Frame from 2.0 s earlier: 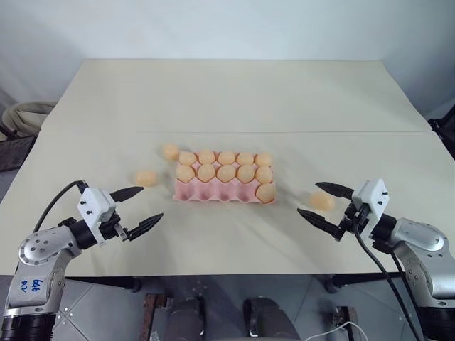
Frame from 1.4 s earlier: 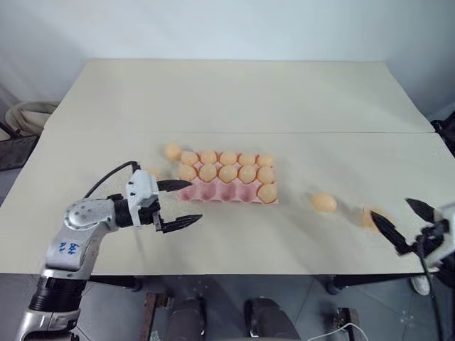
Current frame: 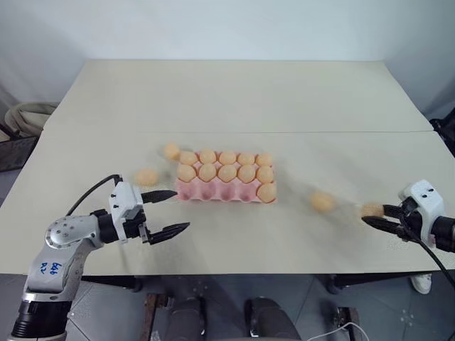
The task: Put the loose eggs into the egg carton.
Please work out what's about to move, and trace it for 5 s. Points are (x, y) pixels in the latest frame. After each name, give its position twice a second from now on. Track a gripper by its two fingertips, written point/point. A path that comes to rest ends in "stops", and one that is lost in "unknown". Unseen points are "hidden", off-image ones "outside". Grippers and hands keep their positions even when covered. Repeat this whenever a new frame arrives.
light brown egg: (372, 212) (272, 178) (252, 184) (248, 192) (244, 192) (242, 191) (242, 191) (241, 191) (246, 191) (241, 192) (247, 193)
light brown egg: (323, 202) (322, 201) (320, 200) (325, 202) (321, 200) (306, 197) (272, 192) (239, 187) (226, 190) (222, 190) (227, 190)
left gripper: (178, 193)/(191, 223) (147, 201)/(166, 226) (151, 196)/(169, 222) (166, 191)/(183, 217) (176, 185)/(190, 213) (172, 188)/(188, 216) (159, 193)/(177, 219) (146, 198)/(167, 222) (143, 198)/(165, 222) (113, 190)/(140, 204) (114, 162)/(141, 174)
right gripper: (377, 207)/(361, 219) (276, 172)/(265, 189) (257, 177)/(245, 195) (291, 177)/(276, 201) (343, 191)/(322, 212) (321, 186)/(302, 207) (281, 181)/(266, 201) (241, 176)/(229, 196) (237, 169)/(227, 198) (298, 178)/(284, 207) (299, 183)/(286, 215)

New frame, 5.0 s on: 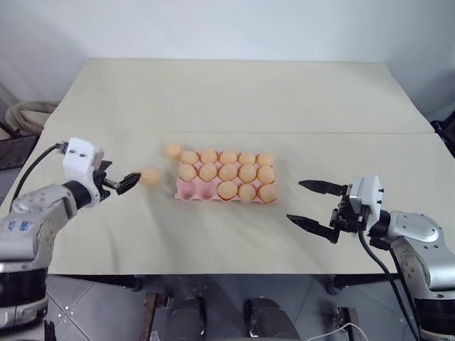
light brown egg: (148, 177) (158, 176) (168, 176) (197, 183) (201, 186) (206, 188) (209, 188) stops
light brown egg: (173, 151) (174, 151) (176, 151) (176, 151) (174, 151) (175, 151) (177, 151) (173, 143) (167, 133) (165, 131) (168, 132)
left gripper: (114, 162)/(141, 174) (137, 164)/(158, 178) (160, 165)/(176, 183) (192, 170)/(203, 191) (173, 163)/(188, 184) (136, 158)/(160, 175) (155, 140)/(179, 151) (160, 142)/(182, 151) (163, 150)/(173, 154) (160, 148)/(170, 150) (154, 139)/(171, 141)
right gripper: (299, 183)/(286, 215) (298, 185)/(286, 217) (298, 188)/(286, 220) (300, 192)/(287, 224) (301, 192)/(288, 223) (301, 192)/(287, 223) (298, 189)/(284, 220) (297, 190)/(282, 221) (296, 192)/(282, 223) stops

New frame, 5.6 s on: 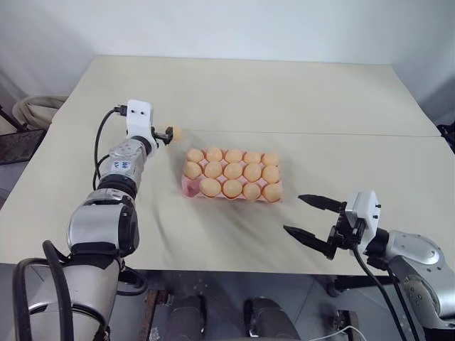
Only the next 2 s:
light brown egg: (210, 187) (210, 187) (210, 187) (211, 187) (221, 185)
light brown egg: (173, 134) (166, 133) (167, 134) (172, 144) (200, 184)
left gripper: (148, 129)/(173, 131) (152, 129)/(175, 133) (156, 129)/(175, 134) (166, 138)/(181, 146) (200, 175)/(207, 190)

